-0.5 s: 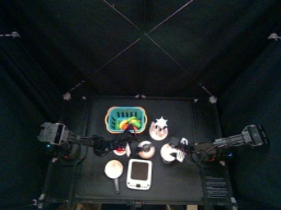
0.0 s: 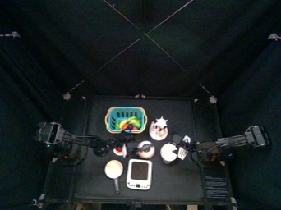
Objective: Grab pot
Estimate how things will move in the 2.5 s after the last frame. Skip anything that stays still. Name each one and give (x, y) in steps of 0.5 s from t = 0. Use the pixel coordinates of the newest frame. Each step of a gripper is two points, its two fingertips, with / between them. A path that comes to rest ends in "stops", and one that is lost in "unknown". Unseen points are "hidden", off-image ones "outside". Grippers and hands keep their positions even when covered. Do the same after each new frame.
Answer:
pale pink pot: (169, 153) (169, 153) (171, 154) (171, 155) (167, 157) (163, 158)
robot's left gripper: (139, 141)/(141, 150) (134, 140)/(136, 149) stops
robot's right gripper: (172, 153)/(175, 145) (172, 149)/(175, 143) (172, 150)/(174, 145) (172, 149)/(173, 146) (168, 148)/(168, 147) (164, 150)/(164, 149)

